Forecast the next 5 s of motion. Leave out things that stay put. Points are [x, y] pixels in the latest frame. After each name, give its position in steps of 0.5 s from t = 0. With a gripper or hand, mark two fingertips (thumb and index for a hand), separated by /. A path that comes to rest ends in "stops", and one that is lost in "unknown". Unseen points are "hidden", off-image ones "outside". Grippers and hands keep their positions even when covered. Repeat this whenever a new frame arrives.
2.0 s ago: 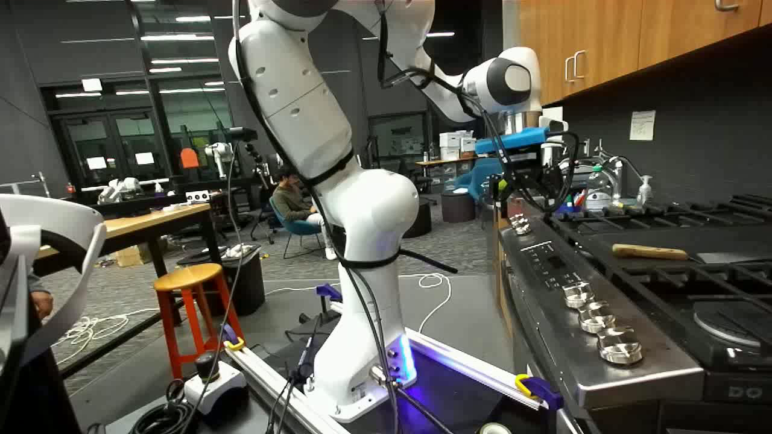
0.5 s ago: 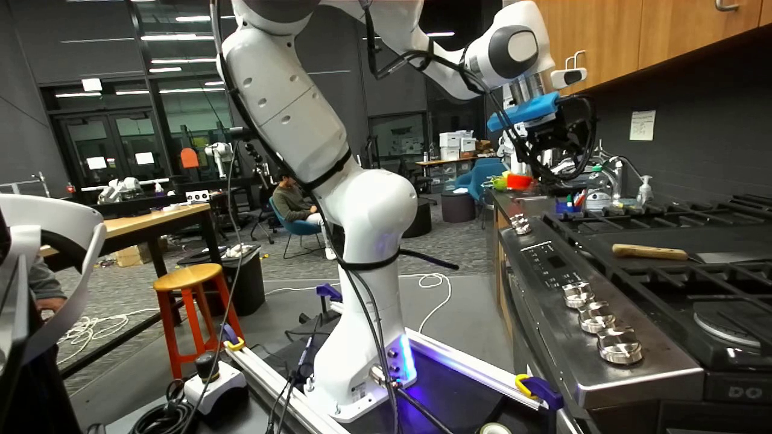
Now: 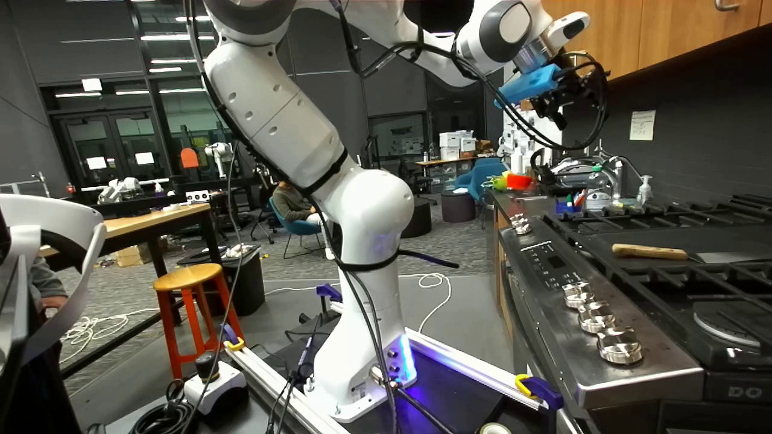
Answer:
hand on the left: outside outside outside [18, 125]/[32, 126] [131, 163]/[152, 168] [188, 148]/[204, 150] [198, 146]/[212, 147] [171, 152]/[190, 152] [75, 166]/[106, 165] outside outside
hand on the right: [47, 313]/[54, 319] [49, 304]/[58, 314] [67, 301]/[73, 310] [90, 296]/[94, 304] [160, 268]/[169, 272] outside [217, 258]/[223, 263] [209, 264]/[215, 269] [157, 304]/[166, 312] [75, 344]/[87, 354] outside
gripper: [605, 119]/[567, 127] [624, 71]/[587, 83] [661, 35]/[625, 52] [642, 42]/[613, 58] [643, 42]/[614, 58] [642, 39]/[614, 53] [664, 9]/[646, 15] outside stops

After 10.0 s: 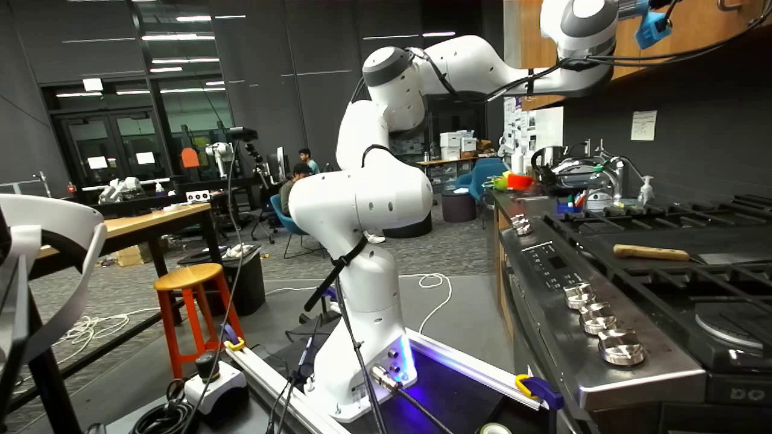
wooden cabinet door: [738, 10] [738, 10] [738, 10] [738, 10] [735, 9] [728, 8] [721, 7] [722, 7] [726, 7] stops

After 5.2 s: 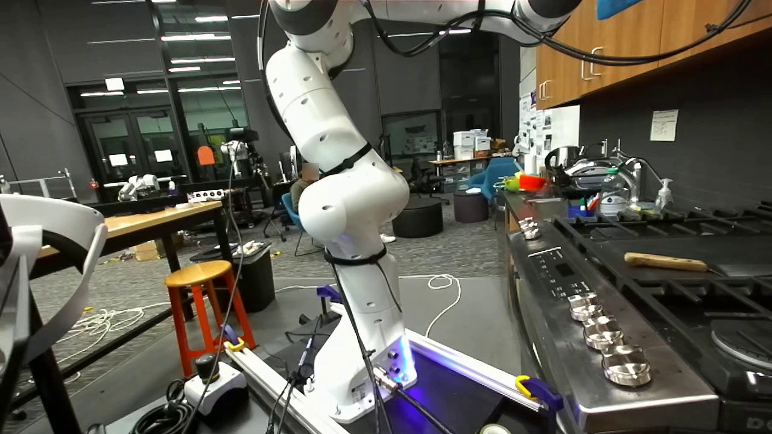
wooden cabinet door: [732, 7] [730, 7] [726, 7] [709, 7] [692, 6] [683, 5] [682, 5] [679, 5] [669, 3] [661, 2] [660, 3]

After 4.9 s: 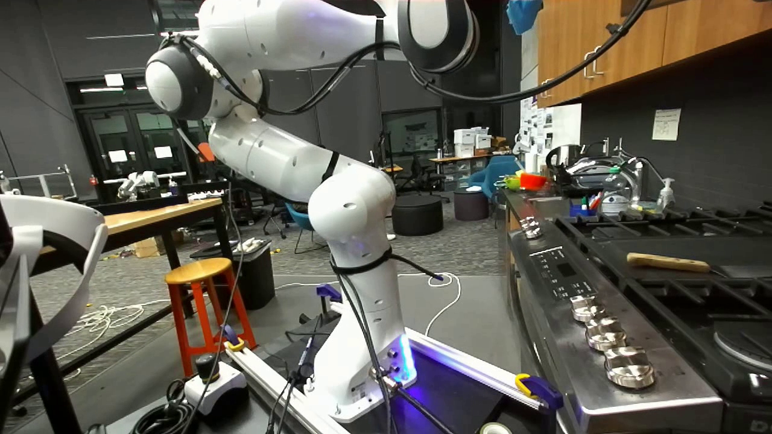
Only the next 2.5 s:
wooden cabinet door: [657, 2] [675, 5] [688, 7] stops

